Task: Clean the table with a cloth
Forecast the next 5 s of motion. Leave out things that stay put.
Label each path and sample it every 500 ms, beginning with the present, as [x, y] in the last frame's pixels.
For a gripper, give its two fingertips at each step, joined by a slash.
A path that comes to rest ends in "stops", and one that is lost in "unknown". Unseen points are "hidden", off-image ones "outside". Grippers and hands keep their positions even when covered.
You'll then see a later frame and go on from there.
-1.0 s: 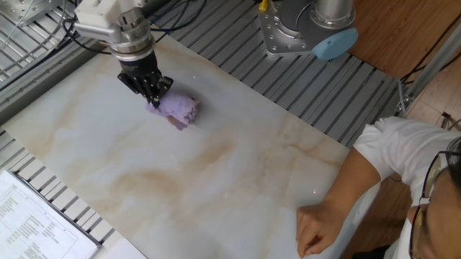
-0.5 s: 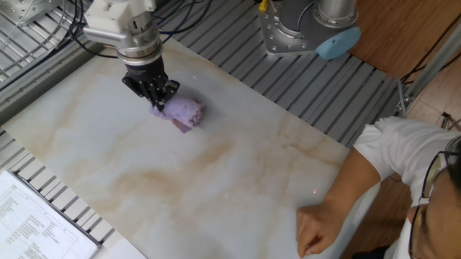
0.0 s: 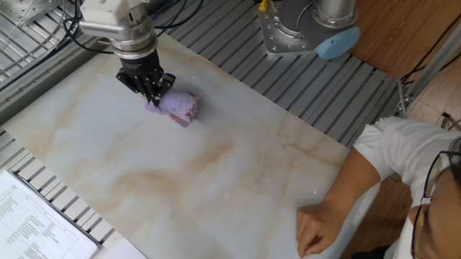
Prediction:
purple cloth: [174, 106] [175, 110] [175, 127] [176, 146] [178, 162] [179, 166] [181, 165] [184, 159] [189, 143] [195, 130] [203, 123]
gripper: [155, 104]/[154, 104] [156, 109]/[155, 109] [153, 126]/[152, 126] [157, 147]/[157, 146] [156, 161]/[155, 161] [154, 174]/[153, 174] [157, 175]/[156, 175] [173, 153]/[172, 152] [181, 133]/[180, 133] [182, 128]/[182, 128] [197, 118]/[196, 118]

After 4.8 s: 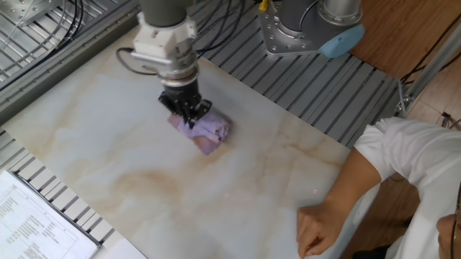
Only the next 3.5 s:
purple cloth: [200, 129] [207, 114] [189, 96] [185, 109] [181, 122] [180, 125] [178, 128] [176, 130]
gripper: [190, 126]/[190, 125] [197, 108]/[197, 108] [180, 95]/[179, 95] [169, 98]/[169, 98] [168, 132]/[168, 132] [186, 131]/[154, 131] [185, 117]/[147, 119] [183, 95]/[145, 96]

